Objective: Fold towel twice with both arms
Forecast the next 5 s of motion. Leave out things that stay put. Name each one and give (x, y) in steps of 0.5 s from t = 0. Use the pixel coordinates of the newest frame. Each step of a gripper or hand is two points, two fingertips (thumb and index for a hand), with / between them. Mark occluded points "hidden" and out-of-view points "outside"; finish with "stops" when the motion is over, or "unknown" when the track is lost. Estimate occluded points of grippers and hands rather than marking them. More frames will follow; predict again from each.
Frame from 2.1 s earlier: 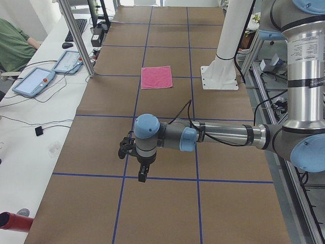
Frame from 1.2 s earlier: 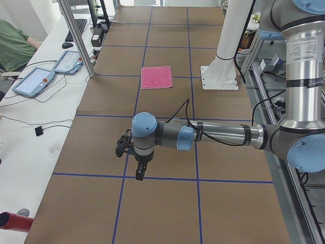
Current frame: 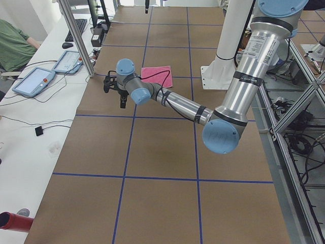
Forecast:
robot's left gripper: (122, 107)/(124, 94) (142, 94)/(139, 82) (159, 85)/(154, 74) (169, 86)/(165, 75) (171, 86)/(167, 77) (172, 87)/(169, 79) (173, 87)/(170, 80) (173, 86)/(170, 79) (172, 83)/(171, 80) stops
robot's right gripper: (147, 12)/(147, 9) (149, 26)/(150, 25) (155, 35)/(157, 35) (158, 42)/(160, 42) (159, 46)/(161, 45) stops

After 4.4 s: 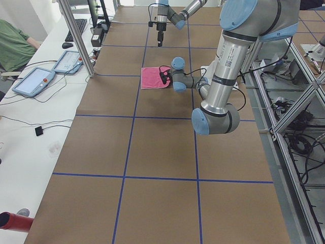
robot's right gripper: (159, 46)/(161, 45) (160, 46)/(161, 46) (159, 52)/(161, 51) (162, 59)/(164, 57) (165, 63)/(167, 62) (166, 66)/(168, 63) (167, 66)/(168, 64) stops

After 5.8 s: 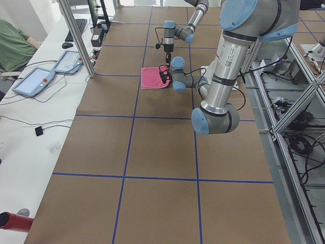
pink and grey towel: (156, 77) (154, 77) (153, 76) (151, 76) stops
robot's left gripper: (171, 81)/(171, 81) (169, 78)/(169, 78) (162, 75)/(162, 75) (154, 77)/(154, 77) (149, 79)/(149, 79) (148, 80)/(148, 80) (148, 81)/(148, 81) (148, 82)/(148, 82) (148, 80)/(147, 80) (148, 82)/(146, 77) (148, 84)/(143, 73)
robot's right gripper: (168, 67)/(168, 67) (167, 66)/(167, 66) (161, 63)/(161, 63) (153, 60)/(153, 60) (149, 63)/(149, 63) (147, 63)/(147, 63) (146, 63)/(146, 63) (145, 64)/(145, 64) (145, 64)/(145, 64) (143, 64)/(145, 63) (140, 60)/(145, 59)

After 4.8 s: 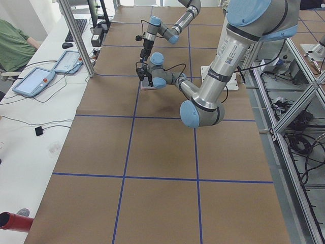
pink and grey towel: (149, 78) (149, 78) (149, 78) (149, 78) (149, 78) (149, 78) (151, 78) (156, 78) (161, 80) (167, 82) (170, 83)
robot's left gripper: (149, 84)/(145, 74) (143, 84)/(138, 73) (138, 84)/(133, 73) (138, 85)/(132, 74) stops
robot's right gripper: (141, 62)/(145, 60) (142, 61)/(146, 59) (148, 65)/(153, 63) (150, 67)/(155, 63) (151, 67)/(154, 64) (151, 67)/(153, 66) (155, 65)/(155, 65) (163, 65)/(163, 65) (177, 72)/(177, 72) (179, 76)/(179, 76) (177, 76)/(179, 74)

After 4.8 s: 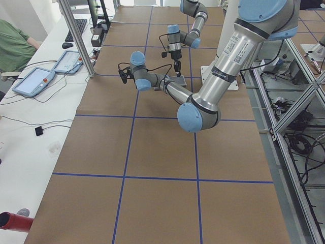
hand on the left: outside outside outside outside outside outside outside outside (19, 55)/(23, 59) (19, 46)/(23, 51) (17, 42)/(22, 46)
hand on the right: outside outside outside outside outside outside outside outside (18, 49)/(23, 54) (20, 54)/(25, 60) (19, 58)/(24, 64)
robot's left gripper: (137, 87)/(132, 76) (137, 87)/(132, 76) (139, 84)/(133, 73) (156, 80)/(150, 69) (178, 85)/(172, 74) (187, 86)/(181, 77) (188, 86)/(184, 78) (188, 86)/(184, 79) (186, 84)/(185, 81) (185, 80)/(185, 80) (178, 75)/(178, 75)
robot's right gripper: (178, 76)/(179, 76) (171, 71)/(174, 68) (159, 57)/(162, 55) (151, 46)/(154, 44) (149, 44)/(152, 43) stops

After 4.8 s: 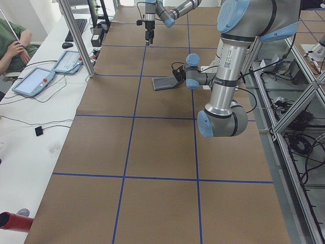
pink and grey towel: (168, 83) (164, 84) (159, 85) (157, 85) (155, 85) (154, 86) (152, 87) stops
hand on the left: (18, 42)/(23, 46) (16, 43)/(21, 47) (13, 44)/(19, 48) stops
hand on the right: (21, 57)/(26, 64) (18, 58)/(22, 64) (14, 59)/(18, 64) (12, 59)/(16, 65) (10, 58)/(14, 65) stops
robot's left gripper: (183, 77)/(183, 77) (169, 77)/(169, 77) (159, 81)/(159, 81) (158, 78)/(158, 78) (155, 75)/(155, 75) (152, 81)/(152, 81) (150, 85)/(150, 84) (146, 86)/(145, 86) (148, 89)/(141, 81) (144, 85)/(136, 77) (138, 80)/(130, 71)

